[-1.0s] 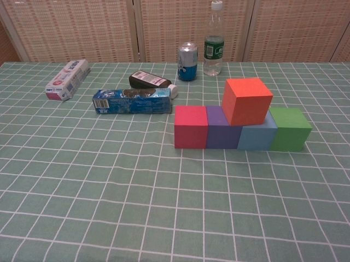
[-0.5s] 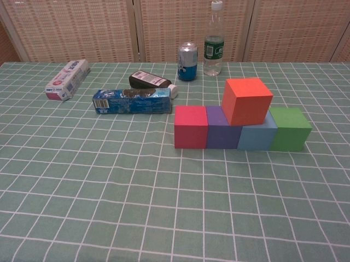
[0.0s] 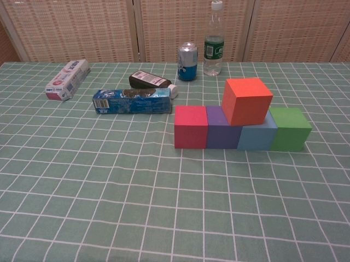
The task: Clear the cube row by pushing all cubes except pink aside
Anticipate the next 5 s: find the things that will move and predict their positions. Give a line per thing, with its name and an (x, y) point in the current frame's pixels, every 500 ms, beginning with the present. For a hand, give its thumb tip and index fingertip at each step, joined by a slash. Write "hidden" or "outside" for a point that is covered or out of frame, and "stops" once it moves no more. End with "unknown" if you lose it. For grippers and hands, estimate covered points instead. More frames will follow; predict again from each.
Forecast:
orange cube: (247, 102) (247, 102) (248, 101) (254, 99) (309, 93) hidden hidden hidden hidden hidden hidden
green cube: (287, 129) (287, 129) (288, 130) (293, 131) (297, 131) (299, 131) (299, 131) (299, 131) (299, 131) (304, 128) (328, 118)
blue cube: (255, 128) (255, 128) (256, 128) (260, 129) (263, 128) stops
five-fingered robot hand: outside (286, 127)/(265, 61) (258, 118)/(241, 65) (255, 113)/(243, 72) (310, 109)/(299, 68) outside outside outside (315, 139)/(300, 95) (302, 140)/(290, 99) (318, 130)/(309, 95)

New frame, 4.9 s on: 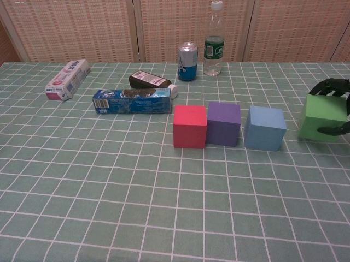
green cube: (323, 118) (346, 116) stops
blue cube: (265, 128) (265, 128) (265, 128) (265, 128) (274, 130) (312, 154) (330, 171) stops
purple cube: (223, 124) (223, 124) (223, 124) (223, 124) (223, 124) (223, 124) (223, 124) (223, 124) (223, 124) (227, 122) (248, 107)
five-fingered robot hand: (318, 130)/(309, 95) outside (306, 143)/(289, 88) (284, 143)/(270, 95) (282, 141)/(271, 106) (324, 167)/(302, 129) (349, 177)/(314, 122) (302, 154)/(283, 92) (250, 144)/(240, 93) (237, 138)/(227, 100) (257, 118)/(250, 86)

